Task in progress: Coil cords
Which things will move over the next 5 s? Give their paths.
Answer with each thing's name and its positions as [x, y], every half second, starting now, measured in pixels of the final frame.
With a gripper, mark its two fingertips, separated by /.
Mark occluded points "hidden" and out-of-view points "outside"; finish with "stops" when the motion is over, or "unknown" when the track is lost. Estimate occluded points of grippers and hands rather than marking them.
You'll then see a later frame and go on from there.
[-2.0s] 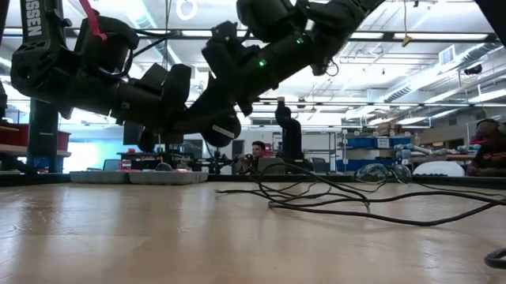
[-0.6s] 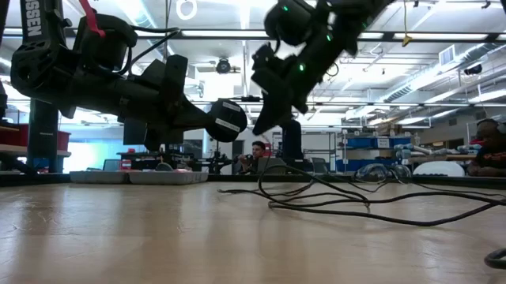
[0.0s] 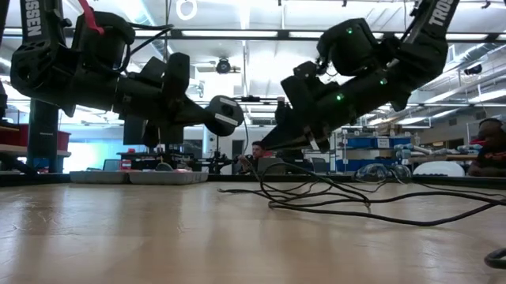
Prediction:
black spool with white labels: [224, 115] [223, 115] [223, 112] [223, 122] [223, 132] [224, 131] [227, 124] [229, 117] [230, 106] stops
robot's left gripper: [212, 117]/[212, 117] [211, 118]/[211, 118] [212, 114]/[212, 114] [210, 115]/[210, 115] [215, 127]/[215, 127] [213, 139]/[213, 139] [213, 139]/[213, 139] [217, 121]/[217, 121] [219, 108]/[219, 108] stops
robot's right gripper: [261, 143]/[263, 145] [247, 148]/[253, 155] [246, 157]/[246, 157] [217, 138]/[217, 138] [204, 115]/[204, 115] [231, 119]/[231, 119] [254, 135]/[254, 135] [271, 156]/[271, 156] [236, 155]/[239, 158] [228, 149]/[233, 155] [216, 150]/[218, 152]

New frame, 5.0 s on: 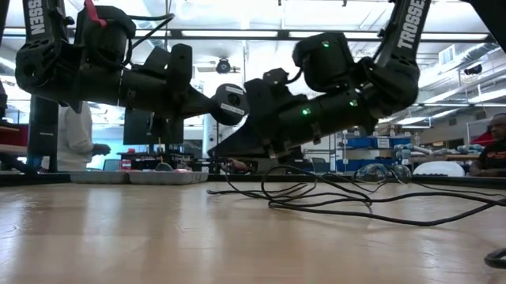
black spool with white labels: [229, 104] [228, 112] [228, 119] [229, 119] [231, 111] [229, 111] [226, 114] [224, 108] [223, 103] stops
robot's left gripper: [219, 106]/[219, 106] [217, 118]/[217, 118] [216, 125]/[216, 125] [217, 124]/[217, 124] [219, 114]/[219, 114] [216, 115]/[216, 115] [215, 122]/[215, 122] [213, 114]/[213, 114] [213, 107]/[213, 107] stops
robot's right gripper: [216, 150]/[218, 152] [196, 132]/[197, 132] [221, 105]/[221, 105] [252, 125]/[252, 125] [259, 144]/[260, 144] [278, 152]/[280, 153] [274, 137]/[275, 138] [271, 144]/[274, 147] [268, 139]/[272, 145] [240, 151]/[245, 156] [244, 159]/[244, 159]

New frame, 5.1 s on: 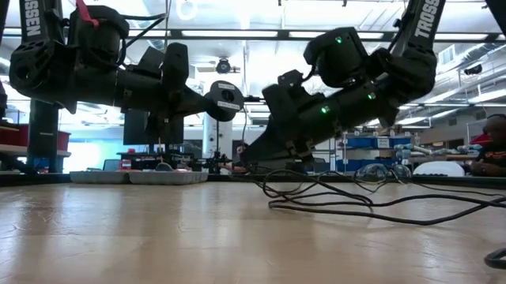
black spool with white labels: [224, 101] [223, 119] [224, 119] [226, 107] [225, 118] [222, 132] [217, 122] [212, 110] [213, 103] [213, 97] [224, 85]
robot's left gripper: [213, 105]/[213, 105] [212, 120]/[212, 120] [214, 119]/[214, 119] [214, 107]/[214, 107] [214, 116]/[214, 116] [211, 130]/[211, 130] [212, 130]/[212, 130] [200, 109]/[200, 109] [202, 104]/[202, 104] [203, 98]/[203, 98] [214, 84]/[214, 84]
robot's right gripper: [241, 156]/[241, 156] [193, 132]/[193, 132] [195, 117]/[195, 117] [196, 125]/[196, 125] [193, 121]/[193, 121] [208, 110]/[208, 110] [225, 113]/[225, 113] [242, 138]/[242, 138] [246, 143]/[250, 148] [246, 133]/[252, 137] [246, 131]/[250, 135]

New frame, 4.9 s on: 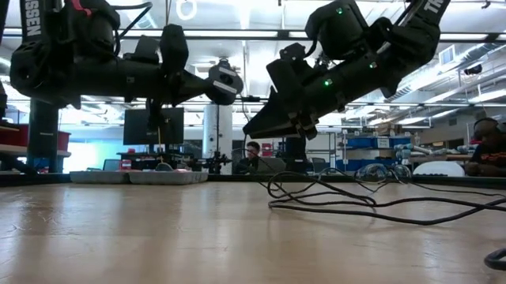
black spool with white labels: [223, 84] [227, 90] [231, 97] [235, 103] [239, 110] [244, 118] [247, 119] [244, 126] [252, 115] [257, 107] [257, 102]
robot's left gripper: [213, 86]/[213, 86] [223, 84]/[223, 84] [231, 102]/[231, 102] [227, 115]/[227, 115] [226, 133]/[226, 133] [232, 125]/[232, 125] [233, 122]/[233, 122] [230, 130]/[230, 130] [236, 123]/[236, 123] [245, 112]/[245, 111] [246, 101]/[247, 100]
robot's right gripper: [245, 131]/[251, 135] [230, 121]/[230, 121] [209, 124]/[209, 124] [215, 111]/[215, 111] [230, 92]/[230, 92] [271, 119]/[271, 119] [280, 146]/[281, 147] [276, 110]/[277, 111] [269, 105]/[269, 107] stops

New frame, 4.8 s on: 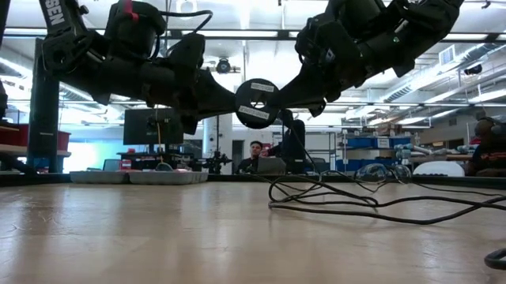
black spool with white labels: [257, 103] [256, 100] [256, 100] [244, 129] [234, 136] stops
robot's left gripper: [248, 102]/[248, 101] [247, 101]/[247, 100] [247, 100]/[247, 100] [232, 129]/[232, 129] [223, 136]/[223, 136] [225, 136]/[225, 136] [226, 135]/[226, 135] [227, 135]/[227, 135] [228, 135]/[228, 135] [229, 135]/[229, 135] [224, 134]/[224, 134]
robot's right gripper: [270, 105]/[269, 106] [268, 99]/[268, 99] [268, 100]/[268, 100] [271, 112]/[272, 115] [275, 121]/[276, 123] [273, 117]/[274, 119] stops

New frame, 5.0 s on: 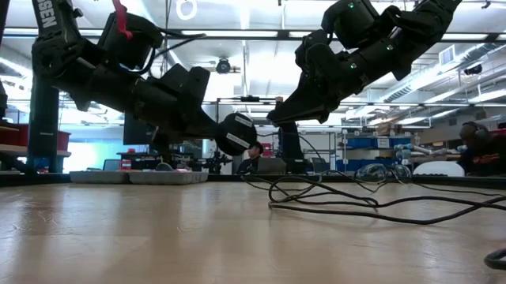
black spool with white labels: [236, 134] [243, 126] [247, 125] [247, 121] [245, 121] [242, 122] [230, 132] [229, 125] [232, 107] [233, 91] [234, 77]
robot's left gripper: [224, 134]/[224, 134] [233, 124]/[233, 124] [237, 119]/[237, 119] [237, 112]/[237, 112] [238, 111]/[238, 111] [235, 112]/[235, 112] [219, 133]/[219, 133] [219, 123]/[219, 123] [221, 109]/[221, 109] [223, 91]/[223, 91] [224, 79]/[224, 79]
robot's right gripper: [273, 117]/[274, 119] [273, 117]/[274, 119] [273, 117]/[274, 119] [273, 117]/[274, 119] [273, 117]/[274, 119] [271, 111]/[272, 114] [283, 109]/[283, 109] [316, 136]/[316, 136] [288, 157]/[291, 158] [295, 109]/[299, 109] [295, 119]/[298, 119]

